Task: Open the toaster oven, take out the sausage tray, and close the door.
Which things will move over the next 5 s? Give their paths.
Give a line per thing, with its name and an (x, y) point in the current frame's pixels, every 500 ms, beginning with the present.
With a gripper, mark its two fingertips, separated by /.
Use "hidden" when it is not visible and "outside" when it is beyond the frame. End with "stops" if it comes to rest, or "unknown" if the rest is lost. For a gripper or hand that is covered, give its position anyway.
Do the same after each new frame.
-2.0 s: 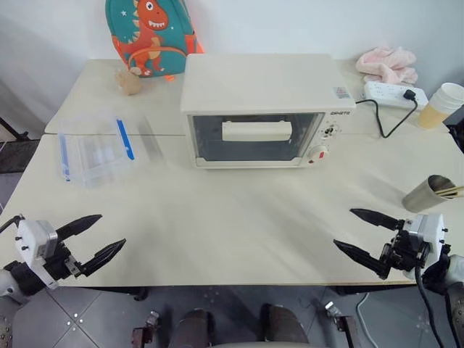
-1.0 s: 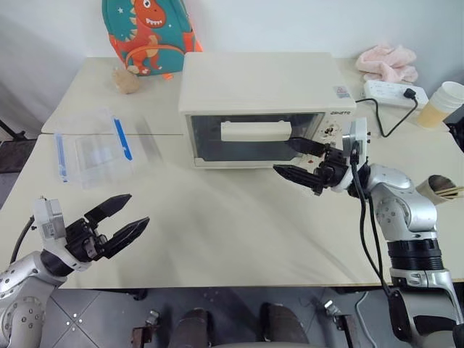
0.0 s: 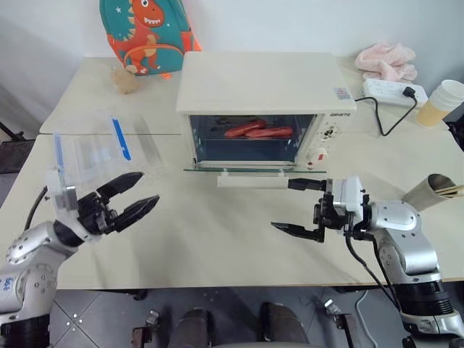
glass toaster oven door: (251, 167) (250, 163) (254, 172) (252, 187) (246, 196) (243, 196) (241, 196) stops
metal baking tray: (249, 125) (249, 125) (251, 125) (251, 125) (247, 125) (244, 125) (241, 125) (241, 123) (240, 123) (239, 124) (236, 135)
red sausage: (245, 128) (245, 128) (248, 128) (248, 128) (244, 128) (240, 128) (238, 128) (237, 126) (237, 126) (236, 127) (235, 141)
red sausage: (269, 133) (269, 133) (272, 133) (271, 132) (267, 132) (264, 131) (262, 130) (261, 129) (259, 124) (258, 125) (258, 138)
left gripper: (144, 173)/(160, 196) (192, 137)/(194, 140) (209, 153)/(209, 158) (208, 177)/(210, 179) (193, 187)/(199, 195) (168, 175)/(183, 194) (168, 175)/(183, 194) (167, 174)/(183, 193) (167, 172)/(183, 192) (168, 175)/(182, 196) (165, 173)/(179, 193)
right gripper: (281, 183)/(270, 223) (281, 178)/(268, 217) (315, 194)/(299, 231) (335, 188)/(315, 222) (286, 143)/(272, 171) (263, 129)/(268, 139) (260, 130)/(264, 140) (254, 134)/(258, 139) (252, 131)/(254, 135) (250, 134)/(252, 137) (250, 149)/(251, 152)

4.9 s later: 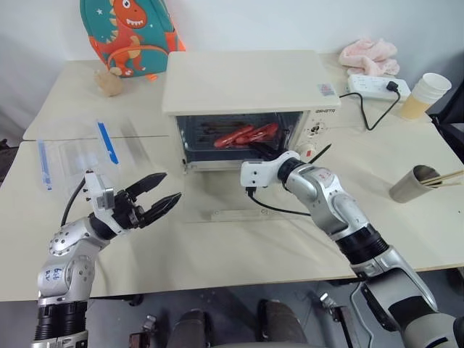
glass toaster oven door: (238, 196) (240, 196) (244, 196) (241, 196) (243, 196) (244, 196) (246, 196) (246, 196) (244, 196) (250, 162) (257, 138)
metal baking tray: (235, 130) (239, 152) (250, 175) (243, 184) (236, 187) (232, 189) (188, 200) (125, 221) (93, 207) (96, 205) (162, 215)
red sausage: (233, 136) (239, 161) (252, 183) (245, 194) (241, 196) (236, 196) (194, 207) (136, 224) (114, 208) (120, 207) (175, 223)
red sausage: (257, 133) (264, 158) (276, 179) (270, 185) (265, 187) (260, 182) (225, 200) (169, 212) (137, 189) (142, 189) (199, 214)
left gripper: (167, 173)/(181, 193) (156, 173)/(171, 194) (153, 183)/(165, 200) (190, 191)/(193, 193) (202, 189)/(202, 193) (209, 189)/(207, 194) (165, 201)/(164, 206) (102, 229)/(104, 234) (80, 225)/(83, 229) (86, 220)/(89, 225) (142, 223)/(144, 227)
right gripper: (249, 144)/(250, 146) (254, 170)/(256, 174) (267, 190)/(269, 195) (263, 199)/(265, 203) (259, 201)/(261, 205) (254, 191)/(257, 213) (281, 194)/(274, 233) (323, 207)/(323, 209) (300, 204)/(301, 207) (302, 176)/(302, 179) (323, 170)/(323, 173)

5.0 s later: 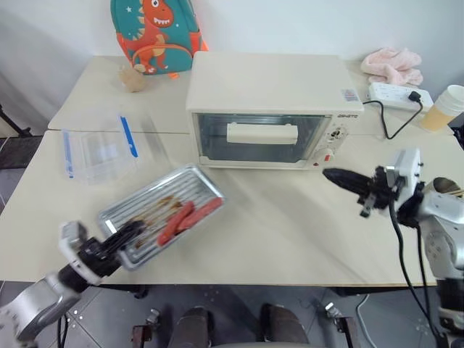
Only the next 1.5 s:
glass toaster oven door: (257, 138) (257, 138) (270, 140) (260, 140)
metal baking tray: (162, 215) (234, 209) (256, 218) (251, 220)
red sausage: (175, 223) (239, 222) (258, 231) (254, 232)
red sausage: (199, 214) (265, 224) (281, 240) (276, 240)
left gripper: (142, 223)/(144, 227) (211, 208)/(210, 212) (233, 211)/(231, 215) (234, 207)/(229, 213)
right gripper: (323, 170)/(323, 173) (344, 228)/(341, 240) (351, 230)/(341, 265) (349, 224)/(338, 260)

